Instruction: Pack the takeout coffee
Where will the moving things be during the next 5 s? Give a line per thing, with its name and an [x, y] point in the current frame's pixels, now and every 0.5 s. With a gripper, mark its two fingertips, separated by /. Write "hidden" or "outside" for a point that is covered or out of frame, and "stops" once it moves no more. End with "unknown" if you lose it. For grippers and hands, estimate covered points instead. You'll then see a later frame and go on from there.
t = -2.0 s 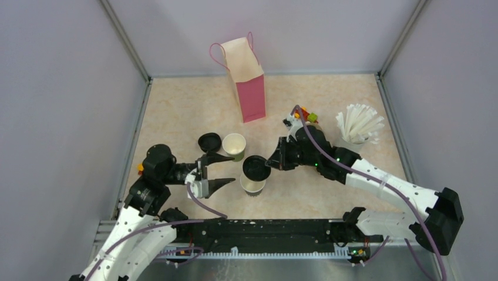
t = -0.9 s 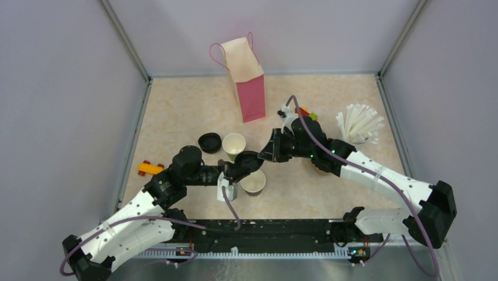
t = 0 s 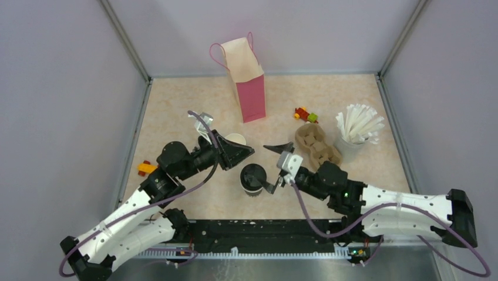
black plastic lid: [254, 176] [254, 176] [254, 176] [254, 176] [255, 176] [257, 174] [254, 157] [251, 144] [250, 155] stops
robot's left gripper: [252, 148]/[254, 149] [240, 147]/[249, 151] [243, 160]/[250, 165] [242, 164]/[248, 168] [246, 167]/[246, 168] [247, 167]/[247, 167] [249, 147]/[249, 147] [245, 140]/[245, 140] [245, 150]/[245, 150] stops
robot's right gripper: [251, 171]/[263, 146] [265, 155]/[283, 142] [289, 151]/[303, 148] [294, 151]/[309, 148] [294, 152]/[308, 148] [291, 154]/[305, 150] [269, 183]/[282, 158] [270, 178]/[286, 153] [252, 170]/[269, 145] [243, 170]/[257, 146] [244, 168]/[257, 146]

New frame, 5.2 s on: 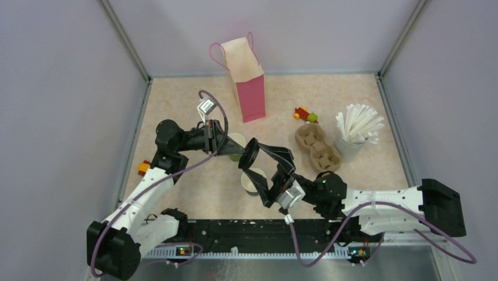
black plastic lid: [249, 154] [260, 151] [257, 162] [254, 173] [253, 178] stops
robot's left gripper: [245, 150]/[245, 150] [236, 128]/[242, 134] [198, 144]/[219, 140] [190, 162]/[210, 154] [191, 160]/[210, 153] [194, 159]/[212, 152] [203, 159]/[219, 156] [226, 168]/[235, 169] [235, 174]/[242, 175] [239, 175]/[244, 175] [240, 182]/[244, 183]
robot's right gripper: [244, 167]/[258, 146] [254, 163]/[267, 142] [251, 167]/[268, 156] [242, 182]/[259, 171] [245, 182]/[261, 171] [245, 179]/[262, 167] [244, 178]/[262, 166] [268, 163]/[275, 160] [260, 167]/[269, 161] [258, 166]/[263, 162] [260, 169]/[263, 167]

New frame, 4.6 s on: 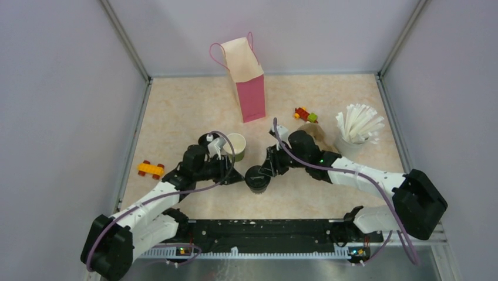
robot's right gripper: [260, 170]/[265, 167] [260, 169]/[264, 167] [260, 170]/[264, 167] [259, 172]/[265, 168] [264, 174]/[272, 170] [267, 177]/[271, 175] [269, 177]/[272, 176] [269, 178]/[271, 177] [265, 177]/[269, 176] [269, 174]/[275, 172] [259, 182]/[259, 182]

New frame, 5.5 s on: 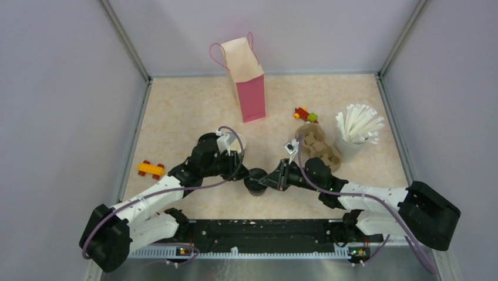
robot's right gripper: [260, 181]/[260, 181] [258, 179]/[258, 179] [258, 184]/[258, 184] [252, 189]/[252, 189] [255, 185]/[258, 183] [265, 183]/[273, 185] [260, 184]/[267, 188] [260, 186]/[265, 188] [262, 186]/[265, 188] [260, 185]/[263, 188] [271, 173]/[277, 174]

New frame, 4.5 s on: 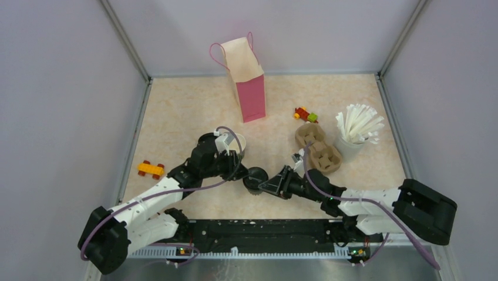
black plastic lid: [255, 178] [257, 181] [259, 183] [261, 182] [261, 184] [261, 184] [260, 184] [260, 182] [277, 148] [274, 134] [274, 134]
dark paper cup: [255, 182] [257, 185] [259, 187] [261, 186] [261, 187] [261, 187] [260, 187] [260, 186] [277, 153] [274, 138] [274, 138]
robot's left gripper: [247, 173]/[250, 174] [246, 173]/[254, 175] [245, 172]/[249, 173] [241, 173]/[250, 175] [209, 153]/[229, 161] [192, 153]/[214, 159] stops
robot's right gripper: [260, 185]/[263, 188] [271, 174]/[277, 175] [263, 172]/[265, 172] [263, 173]/[268, 173] [256, 174]/[275, 167] [251, 183]/[272, 173] [251, 187]/[272, 176] [252, 184]/[270, 175] [270, 149]/[290, 144] [265, 133]/[284, 128] [263, 133]/[284, 128]

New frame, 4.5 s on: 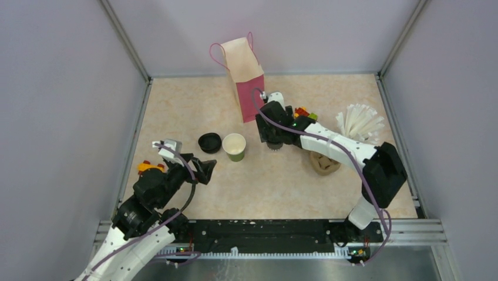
green paper cup: [234, 147] [234, 147] [234, 147] [236, 151] [242, 162] [248, 172] [252, 182] [254, 186] stops
robot's left gripper: [194, 153]/[216, 160] [195, 153]/[217, 160] [198, 155]/[220, 157] [210, 145]/[223, 145] [221, 145]/[225, 146] [237, 157]/[238, 157] [242, 171]/[245, 172] [220, 146]/[242, 148] [198, 150]/[211, 139] [198, 154]/[202, 145] [202, 150]/[204, 146]
robot's right gripper: [266, 133]/[284, 128] [263, 133]/[284, 128] [266, 127]/[288, 122] [276, 143]/[296, 138] [276, 148]/[295, 143] [281, 155]/[298, 149] stops

